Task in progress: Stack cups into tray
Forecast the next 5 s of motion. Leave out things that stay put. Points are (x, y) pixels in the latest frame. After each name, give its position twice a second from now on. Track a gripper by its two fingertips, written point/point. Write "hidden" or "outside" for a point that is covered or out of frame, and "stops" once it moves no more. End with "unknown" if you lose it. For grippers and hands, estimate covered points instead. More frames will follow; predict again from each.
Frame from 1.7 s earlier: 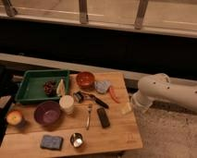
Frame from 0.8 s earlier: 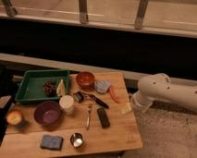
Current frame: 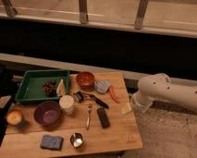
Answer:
small shiny metal cup: (77, 140) (77, 140) (77, 140) (77, 140) (77, 140) (77, 140) (77, 141) (77, 141) (78, 139) (80, 138) (83, 130)
robot's right gripper: (124, 113)/(143, 110) (124, 114)/(143, 110) (110, 113)/(129, 106) (86, 121)/(104, 110) (84, 125)/(101, 112) (79, 127)/(96, 114) (80, 130)/(97, 117) (77, 136)/(94, 123) (80, 138)/(92, 129) (85, 135)/(87, 134) (89, 128)/(90, 127)

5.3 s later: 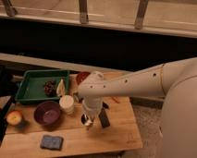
small shiny metal cup: (87, 120) (91, 102) (92, 94) (83, 93) (69, 91) (64, 93) (65, 95) (66, 100) (67, 105) stops
robot's right gripper: (93, 118)/(95, 117) (100, 96)/(101, 96) (101, 93)/(102, 93) (90, 90)/(92, 89) (78, 88)/(79, 87) (70, 92)/(75, 88) (66, 97)/(80, 88) (63, 101)/(80, 90) (63, 102)/(79, 91) (65, 100)/(81, 89) (68, 99)/(83, 87)

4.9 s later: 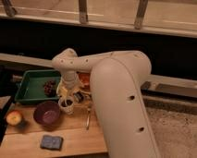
small shiny metal cup: (67, 105) (68, 103) (69, 102) (71, 100) (71, 90) (59, 74) (43, 70) (41, 70) (41, 71) (37, 75) (33, 81)
white paper cup: (66, 105) (67, 104) (69, 103) (71, 100) (70, 89) (59, 74) (42, 70) (41, 70) (41, 71) (36, 75) (32, 80)
robot's right gripper: (68, 98)/(83, 87) (69, 101)/(83, 90) (74, 100)/(78, 96) (77, 96)/(78, 95) (78, 85)/(79, 84) (69, 69)/(70, 67) (48, 64)/(50, 62) (48, 64)/(49, 62) (49, 66)/(51, 64) (43, 68)/(44, 67) (38, 75)/(40, 74)

